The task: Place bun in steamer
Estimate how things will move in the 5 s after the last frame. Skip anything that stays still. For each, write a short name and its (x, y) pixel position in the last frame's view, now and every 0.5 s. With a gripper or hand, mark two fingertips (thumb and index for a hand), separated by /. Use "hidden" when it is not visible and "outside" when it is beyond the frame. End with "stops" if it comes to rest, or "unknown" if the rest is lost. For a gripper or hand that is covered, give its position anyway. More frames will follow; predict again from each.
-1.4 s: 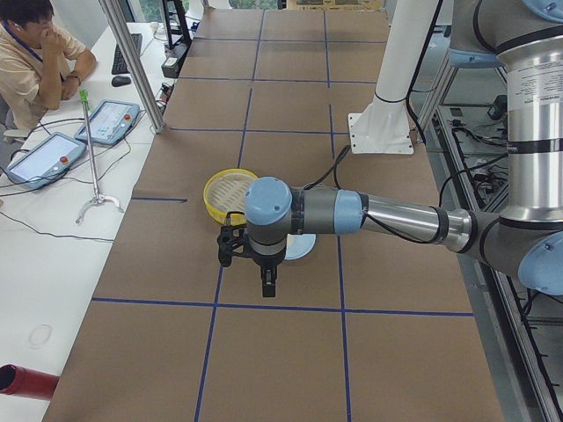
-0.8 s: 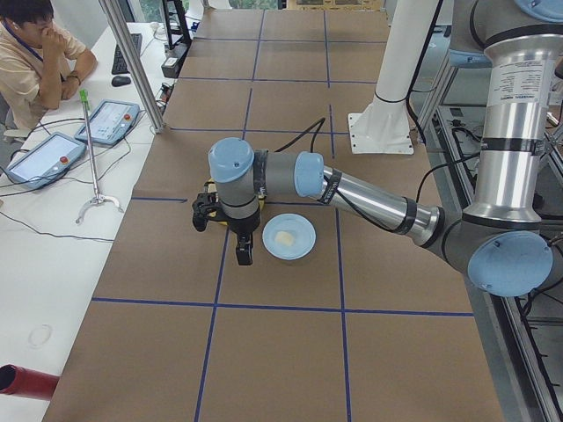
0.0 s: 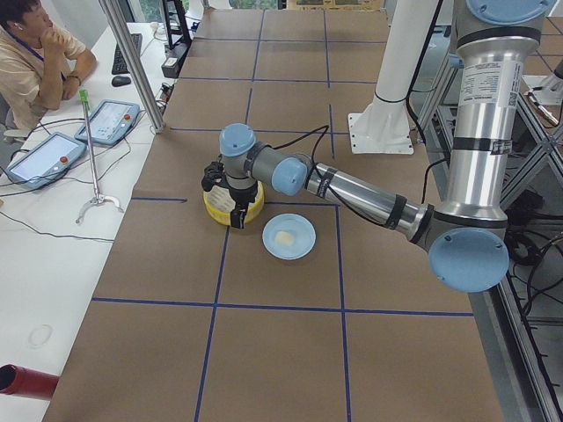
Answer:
white bun: (284, 238) (284, 238) (284, 238) (284, 238) (284, 238) (284, 237) (282, 229) (270, 202) (249, 179) (238, 185) (238, 187)
black robot gripper: (237, 228)/(238, 222) (252, 233)/(254, 226) (268, 238)/(270, 231) (277, 241)/(278, 234) (280, 244)/(282, 236) (282, 243)/(284, 236) (279, 233)/(282, 228) (268, 206)/(271, 201) (248, 184)/(250, 178) (238, 190)/(239, 184) (239, 192)/(240, 186)
human hand on the left: (44, 39)/(48, 27) (37, 38)/(40, 24) (31, 37)/(32, 21) (27, 38)/(27, 22) (26, 40)/(24, 26) (25, 42)/(23, 28) (24, 43)/(25, 29) (24, 45)/(28, 31) (22, 44)/(33, 32) stops

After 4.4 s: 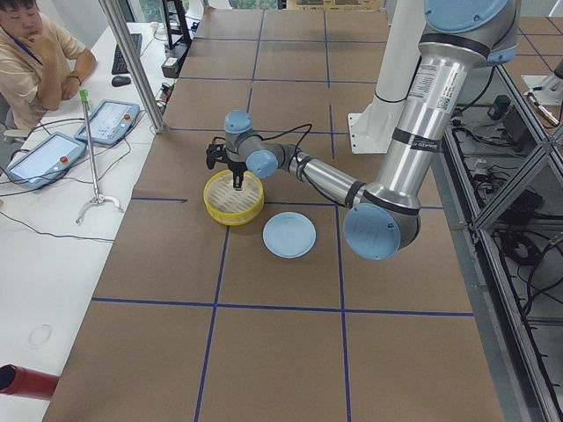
black robot gripper: (238, 189)/(239, 184) (239, 192)/(240, 185) (240, 194)/(241, 187) (239, 196)/(240, 188) (232, 194)/(234, 187) (225, 198)/(226, 190) (232, 233)/(234, 224) (243, 274)/(245, 265) (252, 311)/(254, 301) stops

